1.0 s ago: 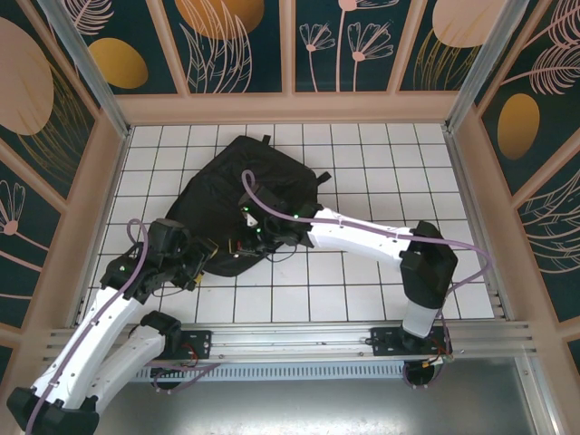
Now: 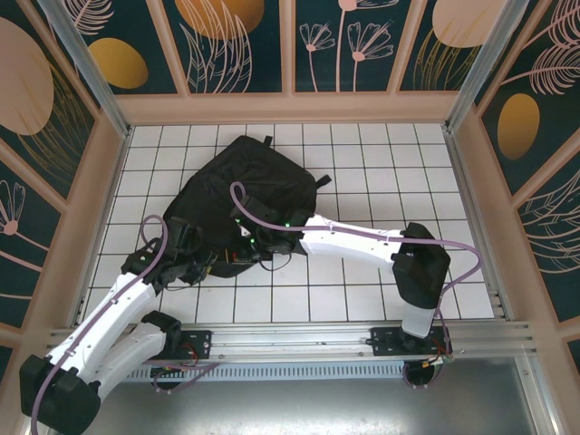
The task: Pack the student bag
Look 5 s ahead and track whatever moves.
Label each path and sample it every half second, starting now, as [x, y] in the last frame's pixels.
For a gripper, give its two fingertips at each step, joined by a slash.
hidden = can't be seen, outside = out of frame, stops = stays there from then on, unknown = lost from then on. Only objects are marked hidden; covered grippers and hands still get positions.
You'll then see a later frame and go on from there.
black backpack: [239, 206] [238, 206] [239, 206] [259, 210] [284, 216] [289, 217] stops
robot's left gripper: [210, 265]/[214, 257] [208, 260]/[208, 260] [208, 260]/[208, 259] [205, 246]/[226, 228] [191, 220]/[217, 210] [192, 198]/[226, 197] [167, 185]/[201, 182] [152, 206]/[184, 198] [156, 199]/[188, 195] stops
robot's right gripper: [231, 259]/[232, 259] [244, 252]/[244, 252] [276, 239]/[276, 240] [299, 228]/[299, 228] [351, 231]/[352, 232] [347, 208]/[377, 219] [381, 162]/[416, 171] [414, 190]/[446, 204] [399, 204]/[429, 212] [394, 192]/[425, 198] [391, 193]/[421, 197]

